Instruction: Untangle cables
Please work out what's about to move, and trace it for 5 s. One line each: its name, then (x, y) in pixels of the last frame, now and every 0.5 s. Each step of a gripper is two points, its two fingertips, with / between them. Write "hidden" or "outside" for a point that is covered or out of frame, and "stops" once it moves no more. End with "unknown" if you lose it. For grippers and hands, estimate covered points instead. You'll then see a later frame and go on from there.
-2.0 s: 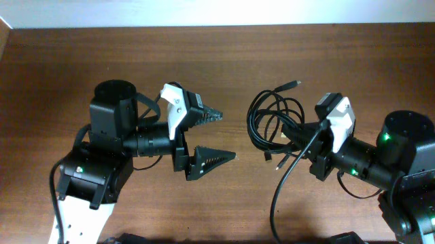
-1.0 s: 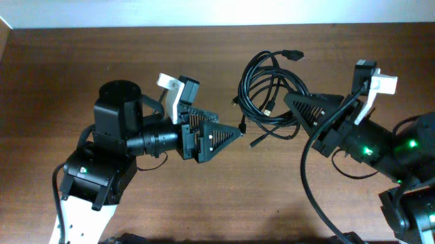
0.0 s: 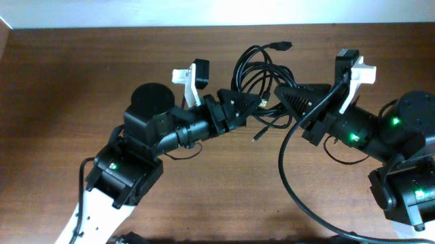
tangled black cable bundle: (264, 87) (265, 84) (266, 83) (264, 84) (263, 81) (263, 81) (262, 81) (261, 91) (259, 101) (263, 100) (273, 104)
robot's left gripper: (247, 106)/(259, 99) (256, 114)/(268, 105) (262, 116)/(267, 113) (260, 115)/(267, 110) (263, 112)/(264, 111) (259, 111)/(269, 103) (261, 105)/(263, 104) (262, 114)/(264, 115) (252, 129)/(253, 131) (242, 116)/(243, 118) (254, 121)/(255, 123)
robot's right gripper: (279, 88)/(279, 88) (280, 84)/(280, 84) (281, 81)/(281, 81) (279, 84)/(279, 84) (279, 84)/(279, 84) (277, 86)/(277, 86) (278, 86)/(278, 86) (268, 96)/(286, 76) (292, 104)/(311, 86) (284, 124)/(295, 106) (280, 108)/(290, 98)

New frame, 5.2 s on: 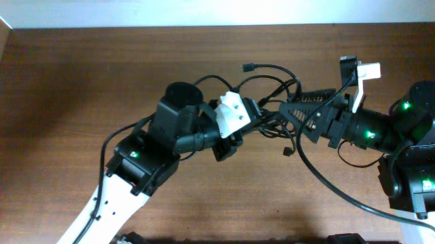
tangled black cable bundle: (277, 108) (285, 106) (266, 93) (265, 94) (269, 98) (272, 102) (282, 101) (292, 99) (295, 100) (299, 100) (299, 103)
robot's left gripper: (258, 123)/(259, 126) (265, 125)/(266, 128) (246, 111)/(248, 112) (206, 104)/(208, 105) (226, 106)/(228, 107) (249, 111)/(251, 113) (263, 98)/(264, 100) (279, 107)/(280, 110) (288, 113)/(289, 115) (291, 115)/(292, 117) (291, 115)/(292, 117)
robot's right gripper: (282, 106)/(288, 98) (284, 104)/(285, 103) (292, 98)/(292, 98) (322, 99)/(323, 98) (321, 103)/(322, 97) (321, 114)/(319, 101) (302, 121)/(300, 110) (302, 110)/(303, 105) (303, 105)/(304, 103) (303, 103)/(304, 102) (294, 102)/(295, 102)

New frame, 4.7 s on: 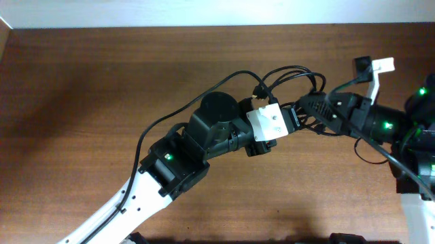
tangled black cable bundle: (300, 100) (298, 104) (296, 108) (293, 111) (292, 113) (294, 114) (294, 115) (294, 116) (294, 114) (290, 113) (267, 107)
robot's left gripper: (291, 115)/(292, 117) (292, 116)/(292, 118) (285, 107)/(291, 121) (273, 109)/(285, 140) (272, 109)/(283, 135) (291, 121)/(294, 128) (289, 123)/(291, 128) (286, 124)/(289, 131) (288, 123)/(291, 132) (289, 125)/(289, 125) (234, 97)/(234, 97)
robot's right gripper: (298, 101)/(299, 101) (294, 102)/(294, 102) (294, 100)/(294, 100) (293, 100)/(293, 100) (292, 112)/(292, 112) stops

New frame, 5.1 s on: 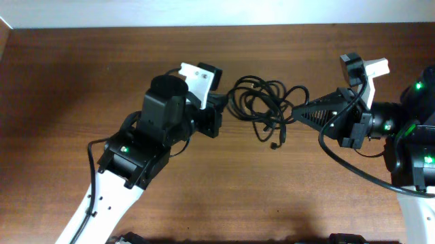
tangled black cable bundle: (262, 106) (255, 110) (280, 129) (282, 130) (285, 132) (287, 134) (280, 116) (279, 113) (278, 110) (280, 103) (289, 101)
robot's left gripper: (225, 99)/(225, 99) (211, 109)/(211, 109) (202, 97)/(204, 95) (236, 109)/(254, 125) (255, 111)/(267, 130) (281, 128)/(283, 135) (274, 112)/(274, 112) (262, 123)/(262, 124) (271, 111)/(271, 112) (288, 120)/(288, 121) (279, 120)/(279, 122)
robot's right gripper: (293, 112)/(293, 112) (293, 112)/(293, 112) (293, 114)/(293, 114) (293, 114)/(293, 114) (295, 120)/(295, 120) (295, 121)/(295, 120) (294, 117)/(294, 117) (290, 101)/(286, 93) (275, 105)/(272, 96) (274, 99)/(279, 99) (309, 96)/(316, 104)

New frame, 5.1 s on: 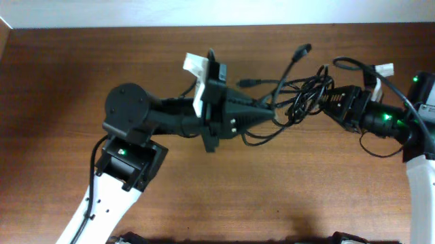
tangled black cable bundle: (291, 100) (253, 118) (260, 115) (280, 123) (291, 127) (269, 114) (260, 111) (268, 120) (275, 128) (275, 141) (262, 161)
robot's left gripper: (272, 112)/(272, 113) (242, 101)/(242, 102) (251, 102)/(251, 103) (280, 121)/(280, 122) (298, 115)/(298, 116) (231, 81)/(231, 81) (206, 86)/(206, 86) (230, 67)/(230, 67) (257, 94)/(257, 94) (274, 107)/(274, 107) (274, 102)/(275, 111)
robot's right gripper: (314, 96)/(321, 105) (324, 97)/(328, 100) (305, 122)/(304, 105) (290, 131)/(289, 111) (289, 120)/(289, 120) (289, 121)/(289, 121) (290, 115)/(290, 115) (304, 109)/(313, 104) (304, 109)/(313, 104) (295, 112)/(296, 112) (295, 114)/(295, 114)

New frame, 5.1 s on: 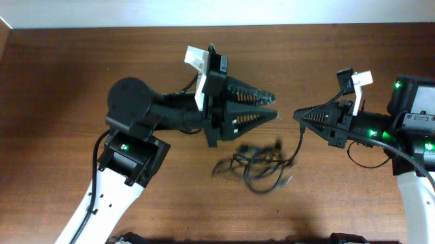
tangled black cable bundle: (260, 165) (256, 182) (256, 182) (256, 182) (256, 182) (256, 182) (268, 69) (282, 92) (297, 115) (293, 118) (273, 103)
robot's left gripper: (273, 99)/(275, 114) (267, 101)/(273, 119) (251, 145)/(265, 165) (245, 162)/(263, 184) (253, 180)/(262, 193) (255, 180)/(255, 180) (262, 80)/(262, 80) (285, 94)/(285, 94) (318, 125)/(318, 125) (287, 90)/(287, 90) (223, 59)/(223, 59)
robot's right gripper: (295, 114)/(295, 114) (297, 116)/(297, 116) (299, 111)/(299, 111) (299, 111)/(299, 110) (299, 110)/(299, 110) (301, 109)/(302, 108) (300, 114)/(320, 110) (295, 117)/(314, 110) (298, 108)/(304, 101) (308, 125)/(308, 125) (309, 125)/(309, 125)

